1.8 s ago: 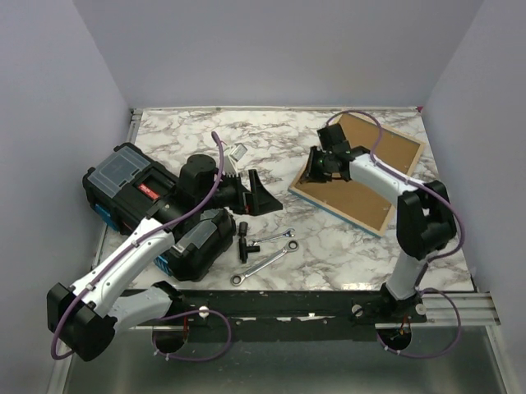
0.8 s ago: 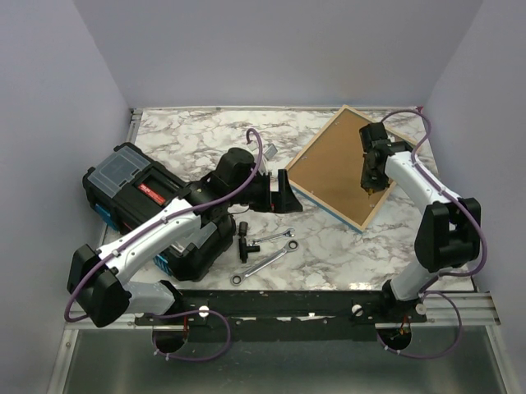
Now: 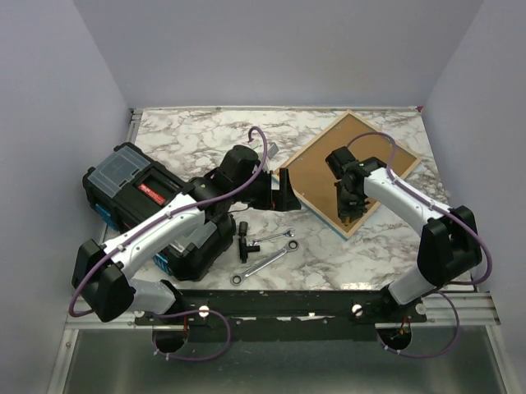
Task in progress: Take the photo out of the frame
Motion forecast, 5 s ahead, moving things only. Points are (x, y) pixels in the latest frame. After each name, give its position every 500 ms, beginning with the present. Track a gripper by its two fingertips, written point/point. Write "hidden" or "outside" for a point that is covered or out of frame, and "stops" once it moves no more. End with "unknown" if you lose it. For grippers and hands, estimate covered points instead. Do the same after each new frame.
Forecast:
wooden picture frame: (348, 171) (335, 177) (335, 177) (335, 177) (335, 177) (349, 185) (363, 192) (369, 195) stops
small screwdriver: (347, 218) (321, 199) hidden hidden hidden hidden hidden (342, 190) (331, 181) (320, 171) (317, 169)
robot's left gripper: (277, 204)/(300, 206) (270, 194)/(297, 191) (278, 207)/(300, 197) (279, 212)/(291, 205) (284, 209)/(287, 208) (298, 199)/(300, 198) (304, 199)/(310, 199) (288, 186)/(313, 187) (276, 201)/(297, 207) (283, 213)/(302, 218) (284, 212)/(303, 217)
robot's right gripper: (343, 221)/(348, 221) (320, 201)/(324, 201) (352, 190)/(356, 191) (355, 195)/(360, 196) (354, 196)/(359, 197) (355, 196)/(360, 197) (355, 196)/(360, 197) (347, 193)/(352, 194) (327, 189)/(331, 189) (318, 168)/(322, 169) (317, 169)/(321, 170)

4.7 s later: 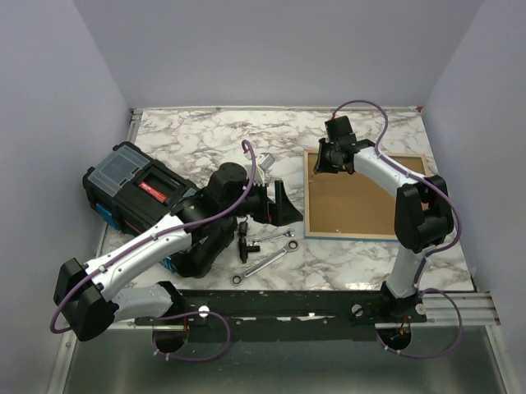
small screwdriver: (317, 168) (316, 170) (315, 171) (315, 172) (315, 172) (315, 173) (315, 174) (316, 175) (317, 177) (318, 180) (318, 182)
robot's left gripper: (284, 212)/(303, 217) (284, 212)/(303, 217) (285, 212)/(304, 217) (285, 211)/(304, 216) (284, 215)/(304, 217) (289, 207)/(310, 208) (310, 228)/(313, 228) (314, 236)/(315, 236) stops
robot's right gripper: (317, 170)/(321, 170) (316, 170)/(320, 171) (313, 172)/(317, 173) (312, 178)/(315, 178) (314, 191)/(318, 191) (318, 185)/(322, 185) (314, 179)/(318, 179) (314, 178)/(318, 178) (315, 181)/(319, 181) stops

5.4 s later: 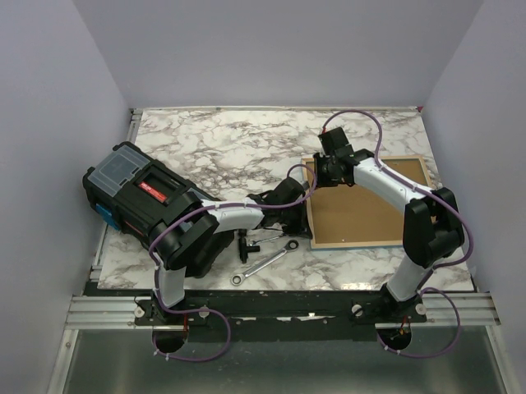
wooden picture frame: (370, 201) (370, 201) (370, 201) (370, 201) (370, 201) (370, 201) (370, 201) (370, 201) (369, 200) (360, 198) (353, 193)
small screwdriver: (317, 182) (322, 183) (328, 186) (337, 194) (345, 197) (351, 196) hidden hidden hidden hidden hidden
robot's left gripper: (311, 236)/(312, 236) (311, 236)/(312, 236) (309, 234)/(309, 234) (306, 231)/(311, 231) (297, 228)/(314, 230) (297, 227)/(314, 229) (305, 224)/(310, 225) (296, 221)/(312, 224) (305, 224)/(315, 226) (293, 204)/(294, 204) (267, 178)/(287, 179)
robot's right gripper: (315, 185)/(319, 185) (319, 188)/(323, 188) (328, 182)/(332, 182) (338, 198)/(342, 198) (346, 197)/(351, 198) (352, 194)/(357, 194) (354, 195)/(359, 196) stops

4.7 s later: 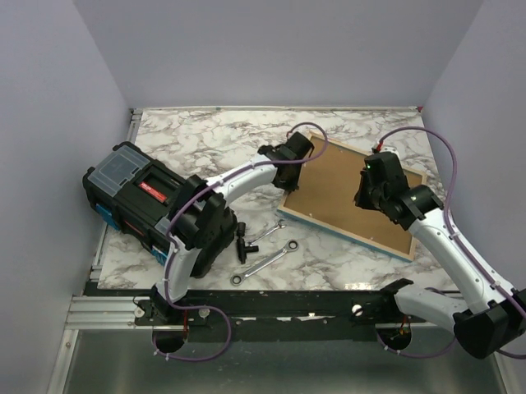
wooden picture frame: (354, 194) (352, 193) (350, 191) (348, 190) (348, 190) (359, 195) (371, 209) (370, 219) stops
small screwdriver: hidden hidden hidden (366, 194) (366, 195) (366, 197) (362, 200) (355, 203) (348, 197) (343, 180) (336, 164)
robot's left gripper: (286, 188)/(289, 189) (272, 181)/(296, 181) (303, 224)/(325, 214) (315, 224)/(332, 207) (319, 229)/(326, 220) (319, 219)/(321, 217) (321, 203)/(325, 202) (319, 199)/(323, 199) (315, 196)/(326, 194) (300, 209)/(315, 208) (306, 233)/(320, 236)
robot's right gripper: (358, 197)/(363, 198) (358, 196)/(363, 196) (361, 194)/(365, 195) (367, 191)/(372, 192) (367, 192)/(372, 193) (368, 195)/(372, 196) (365, 195)/(370, 196) (355, 203)/(360, 204) (346, 201)/(350, 201) (344, 177)/(348, 178) (335, 164)/(340, 165)

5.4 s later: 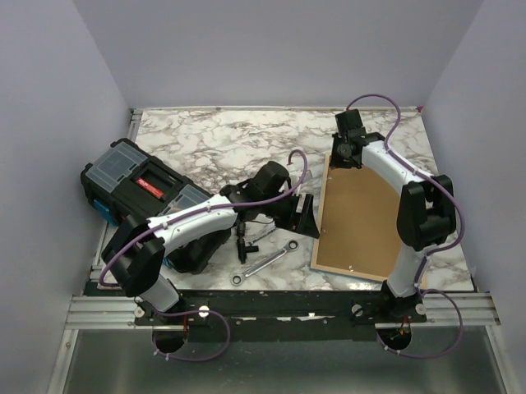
small screwdriver: (334, 163) (333, 168) (334, 172) (334, 176) (333, 194) (329, 213) (328, 219) (327, 222) (326, 222) (328, 219) hidden
robot's left gripper: (304, 231)/(319, 235) (306, 229)/(321, 233) (305, 228)/(321, 232) (305, 228)/(321, 232) (306, 230)/(322, 234) (308, 248)/(317, 249) (311, 250)/(317, 250) (313, 253)/(316, 253) (312, 252)/(315, 253) (312, 252)/(315, 253) (307, 248)/(318, 250)
robot's right gripper: (333, 165)/(337, 166) (332, 169)/(336, 169) (330, 173)/(334, 174) (333, 178)/(337, 178) (332, 192)/(336, 192) (330, 214)/(335, 215) (327, 221)/(332, 221) (328, 224)/(332, 224) (327, 222)/(331, 223) (329, 218)/(334, 218) (338, 212)/(342, 213)

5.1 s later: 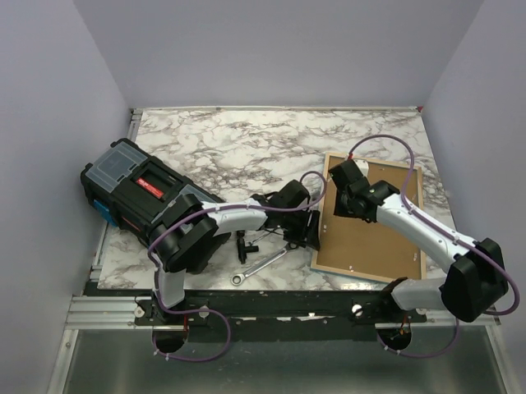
wooden picture frame: (369, 218) (369, 218) (369, 218) (369, 218) (369, 218) (369, 218) (369, 217) (368, 208) (366, 194) stops
robot's left gripper: (307, 246)/(319, 249) (310, 243)/(324, 247) (307, 245)/(322, 250) (309, 245)/(323, 249) (309, 245)/(324, 249) (311, 244)/(325, 248) (313, 241)/(320, 243) (310, 219)/(314, 221) (297, 171)/(308, 176) (290, 195)/(310, 190) (314, 230)/(330, 219)
robot's right gripper: (340, 210)/(344, 210) (345, 185)/(350, 186) (334, 166)/(339, 167) (333, 169)/(337, 170) (333, 172)/(337, 173) (341, 168)/(346, 169) (353, 174)/(358, 175) (363, 174)/(368, 175) (368, 179)/(372, 180) (369, 179)/(374, 180) (372, 180)/(377, 181)

